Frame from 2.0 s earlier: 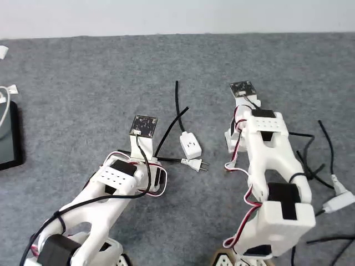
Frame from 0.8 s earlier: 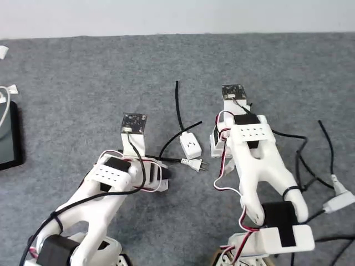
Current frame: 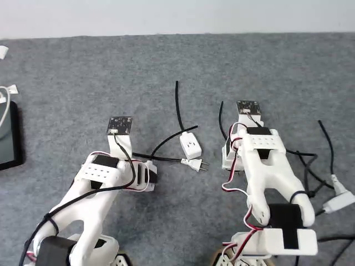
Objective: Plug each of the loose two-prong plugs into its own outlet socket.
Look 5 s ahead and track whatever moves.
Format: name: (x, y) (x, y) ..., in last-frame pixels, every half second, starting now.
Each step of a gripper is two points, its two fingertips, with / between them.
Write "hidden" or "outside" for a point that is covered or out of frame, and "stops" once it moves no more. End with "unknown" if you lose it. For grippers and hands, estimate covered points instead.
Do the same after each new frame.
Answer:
white two-prong plug with black cord: (237, 162) (237, 162) (237, 162) (237, 162) (239, 161) (240, 161) (244, 162) stops
left gripper: (129, 176)/(155, 178) (131, 176)/(154, 183) (128, 181)/(146, 188) (126, 182)/(144, 187) (121, 180)/(140, 184) (115, 179)/(135, 180) stops
right gripper: (231, 163)/(241, 163) (232, 162)/(242, 163) (232, 162)/(242, 163) (232, 162)/(242, 162) (233, 162)/(243, 162) (234, 162)/(244, 162) (240, 163)/(250, 162) (239, 164)/(249, 162) (238, 164)/(249, 159) (237, 164)/(249, 157) (237, 162)/(248, 156)

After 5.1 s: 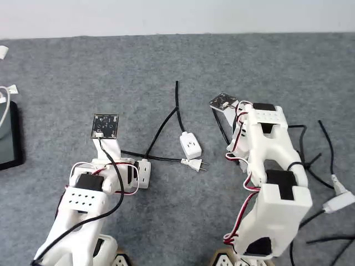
white two-prong plug with black cord: (243, 162) (231, 150) (166, 154) (157, 158) hidden hidden (145, 149) (144, 152) (145, 154) (147, 153) (148, 152)
left gripper: (113, 179)/(134, 178) (111, 175)/(130, 175) (112, 171)/(130, 173) (114, 174)/(132, 180) (117, 189)/(132, 197) (106, 188)/(123, 192) (93, 185)/(111, 182) stops
right gripper: (237, 162)/(247, 155) (226, 152)/(236, 147) (166, 165)/(175, 157) (157, 168)/(165, 160) (156, 167)/(164, 159) (151, 161)/(158, 153) (144, 156)/(151, 148) (142, 158)/(149, 151) (144, 158)/(151, 151) stops

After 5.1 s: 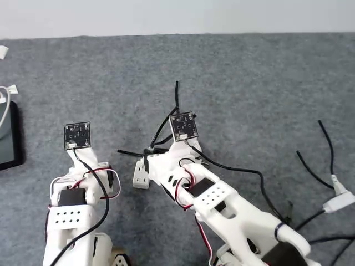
white outlet socket with black cord: (143, 172) (143, 172) (143, 172) (143, 173) (143, 173) (143, 172) (148, 166) (154, 154) stops
white two-prong plug with black cord: (148, 152) (147, 155) (148, 162) (183, 162) (210, 163) (212, 164) (223, 167) (234, 172) (238, 180) stops
left gripper: (93, 185)/(111, 182) (93, 185)/(111, 182) (93, 185)/(111, 182) (111, 184)/(133, 184) (126, 181)/(151, 183) (133, 173)/(155, 173) (138, 166)/(159, 165) (145, 156)/(166, 155) (146, 155)/(167, 154) (139, 163)/(161, 164) (136, 152)/(156, 154)
right gripper: (146, 157)/(153, 150) (145, 160)/(152, 154) (146, 165)/(155, 161) (180, 161)/(189, 162) (207, 158)/(217, 162) (209, 160)/(219, 163) (220, 165)/(230, 166) (231, 166)/(241, 166) stops

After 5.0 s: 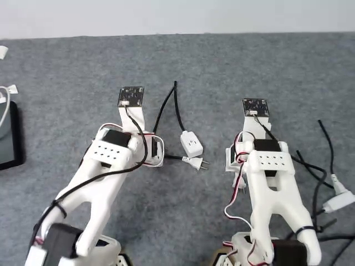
left gripper: (136, 152)/(156, 154) (139, 156)/(156, 158) (137, 154)/(155, 150) (151, 156)/(172, 153) stops
right gripper: (231, 168)/(243, 167) (231, 168)/(243, 167) (231, 168)/(243, 167) (231, 168)/(243, 167) (232, 172)/(244, 171) (235, 172)/(247, 171) (232, 174)/(244, 172) (232, 177)/(244, 173) stops

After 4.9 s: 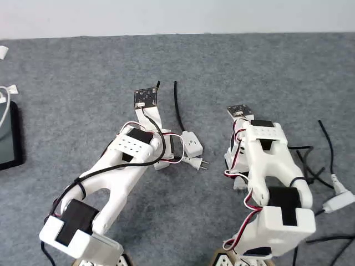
white two-prong plug with black cord: (241, 181) (234, 173) (193, 155) (166, 137) (164, 138) (165, 141) (165, 143) (162, 144) (160, 146) (158, 145) (158, 143)
left gripper: (150, 156)/(171, 152) (149, 156)/(169, 156) (129, 153)/(149, 153) (112, 162)/(132, 162) (109, 163)/(127, 164) (107, 164)/(125, 166) (105, 167)/(122, 169) (104, 173)/(121, 176) (102, 180)/(119, 183) stops
right gripper: (235, 178)/(245, 175) (228, 171)/(239, 168) (189, 158)/(199, 154) (162, 141)/(171, 137) (160, 142)/(169, 138) (161, 145)/(170, 140) (160, 147)/(169, 142) (158, 149)/(167, 143) (156, 150)/(164, 143) stops

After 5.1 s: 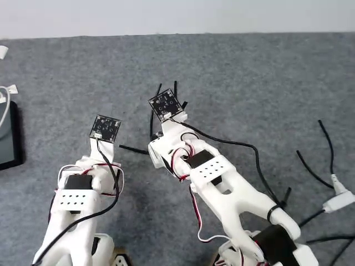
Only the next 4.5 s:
white outlet socket with black cord: (159, 152) (159, 152) (161, 154) (162, 156) (164, 157) (160, 154) (158, 155) hidden hidden hidden
white two-prong plug with black cord: (158, 142) (158, 142) (161, 147) (163, 154) (166, 158) (163, 157) (161, 155) hidden hidden hidden
right gripper: (154, 147)/(163, 141) (154, 147)/(163, 141) (157, 153)/(166, 146) (158, 158)/(167, 152) (161, 166)/(170, 160) (158, 163)/(166, 157) (154, 161)/(164, 155) (195, 158)/(205, 156) (247, 156)/(257, 157) (288, 154)/(298, 157)

